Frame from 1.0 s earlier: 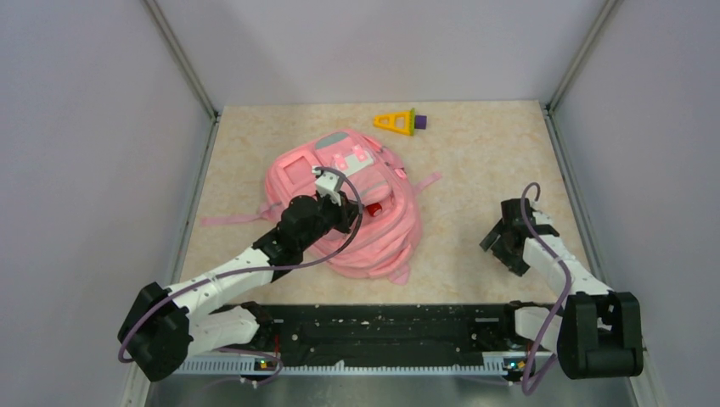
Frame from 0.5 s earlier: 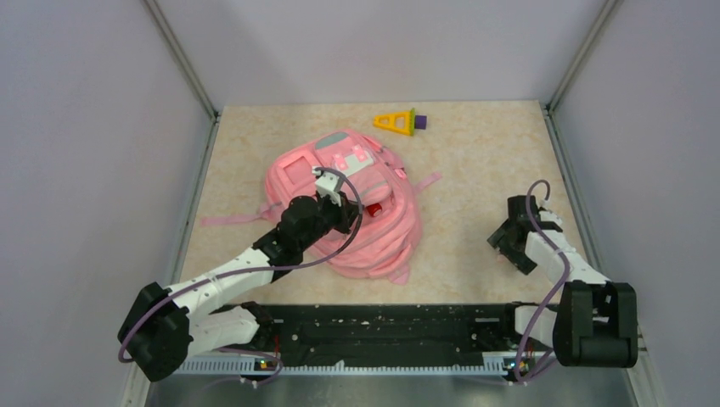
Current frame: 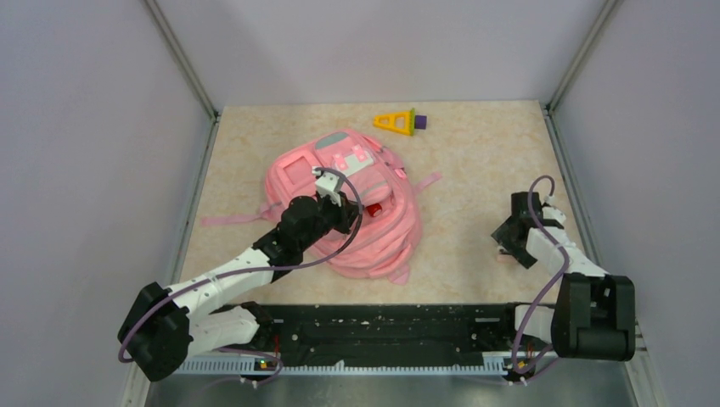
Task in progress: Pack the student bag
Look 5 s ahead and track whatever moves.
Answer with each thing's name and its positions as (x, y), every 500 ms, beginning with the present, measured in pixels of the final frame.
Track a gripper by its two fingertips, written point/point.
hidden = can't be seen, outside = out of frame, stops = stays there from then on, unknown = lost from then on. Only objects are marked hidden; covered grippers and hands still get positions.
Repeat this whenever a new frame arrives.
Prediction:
small pink and white item: (506, 257) (481, 249) (471, 252) (467, 253) (440, 239) (405, 220) (384, 210) hidden hidden hidden hidden
small red item: (374, 209) (374, 209) (374, 209) (374, 209) (372, 209) (370, 209) (366, 209) (361, 210) (356, 210) hidden hidden
robot's left gripper: (361, 205)/(361, 205) (361, 205)/(361, 205) (361, 206)/(361, 206) (361, 206)/(361, 206) (358, 205)/(358, 205) (356, 203)/(356, 203) (354, 201)/(354, 201) (349, 199)/(349, 199) (347, 199)/(347, 199) (334, 202)/(359, 204) (297, 217)/(323, 209)
robot's right gripper: (501, 243)/(520, 261) (482, 238)/(495, 248) (465, 242)/(485, 252) (465, 244)/(476, 250) (449, 227)/(459, 230) (398, 210)/(407, 210) (376, 199)/(384, 198) (361, 196)/(369, 195) (351, 200)/(373, 195) (383, 206)/(407, 201) (369, 240)/(388, 235)

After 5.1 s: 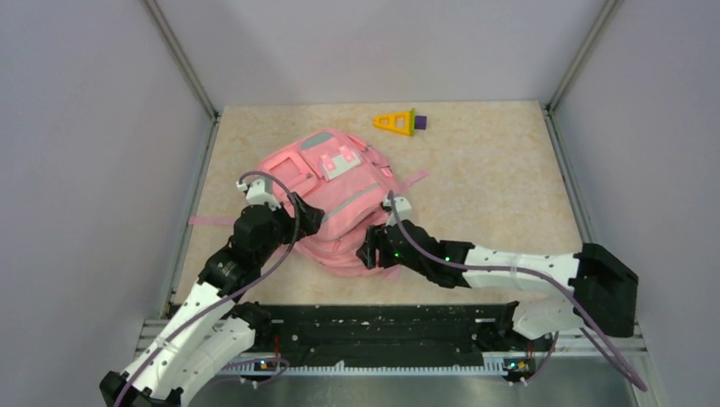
pink backpack: (331, 202) (331, 202) (331, 202) (331, 202) (331, 201) (331, 201) (326, 199) (316, 195) stops
robot's left gripper: (296, 220)/(321, 211) (301, 233)/(319, 224) (308, 231)/(320, 225) (311, 230)/(314, 228) (310, 227)/(310, 227) (305, 225)/(305, 225) (301, 222)/(301, 222) (288, 225)/(303, 221) (271, 223)/(298, 214) (224, 181)/(260, 169) (216, 196)/(253, 185)
robot's right gripper: (357, 251)/(375, 245) (329, 247)/(346, 241) (332, 243)/(340, 241) (341, 243)/(342, 242) (365, 229)/(367, 229) (392, 203)/(393, 202) (380, 184)/(381, 183) (375, 177)/(385, 165) (410, 163)/(433, 152) (480, 155)/(517, 156) (492, 163)/(530, 168)

